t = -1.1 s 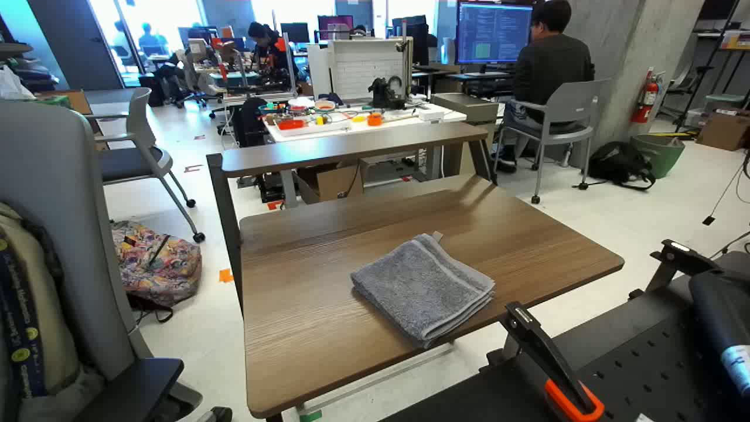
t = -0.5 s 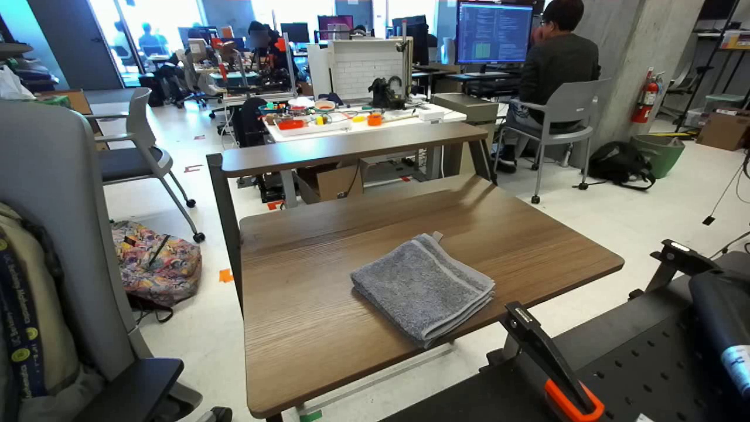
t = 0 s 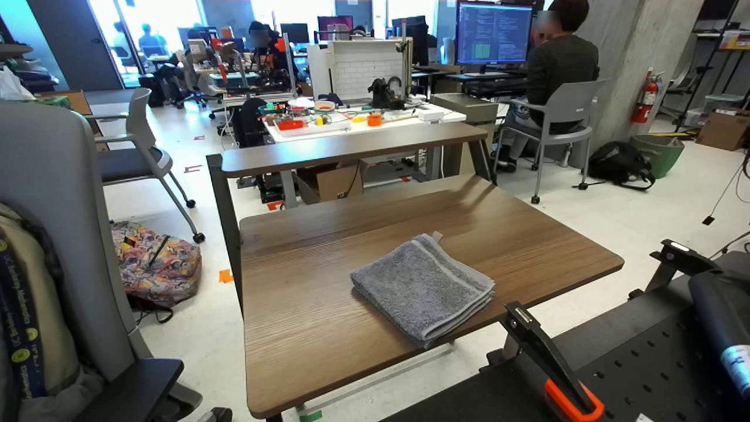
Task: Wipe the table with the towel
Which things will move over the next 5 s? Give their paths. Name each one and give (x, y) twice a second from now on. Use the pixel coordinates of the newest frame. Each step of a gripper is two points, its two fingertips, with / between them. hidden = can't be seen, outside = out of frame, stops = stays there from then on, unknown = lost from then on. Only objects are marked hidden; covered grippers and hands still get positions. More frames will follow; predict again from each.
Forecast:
grey folded towel: (423, 287) (423, 287) (423, 287) (420, 286) (417, 278) (435, 261) (472, 235) (478, 230) stops
gripper: outside (508, 137)/(463, 158) (472, 227)/(430, 256) (430, 258)/(391, 286) (415, 260)/(377, 287) (435, 240)/(400, 262) (470, 214)/(438, 232) (479, 204)/(447, 222) (480, 185)/(447, 202) (506, 190)/(475, 206) (504, 198)/(474, 214)

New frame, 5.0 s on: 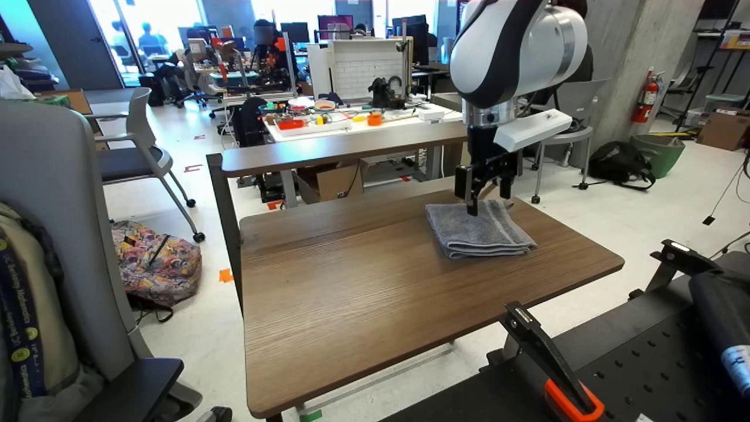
grey folded towel: (479, 227) (479, 227) (471, 229) (433, 242) (396, 256) (363, 268) (356, 270) (357, 269) (369, 261) (401, 239) (435, 219)
gripper: (504, 198)/(474, 214) (491, 207)/(463, 224) (478, 215)/(451, 234) (454, 221)/(427, 243) (418, 233)/(387, 256) (377, 242)/(337, 263) (355, 239)/(308, 256) (372, 251)/(327, 267) (385, 252)/(343, 267) (421, 230)/(382, 241) (454, 212)/(417, 218)

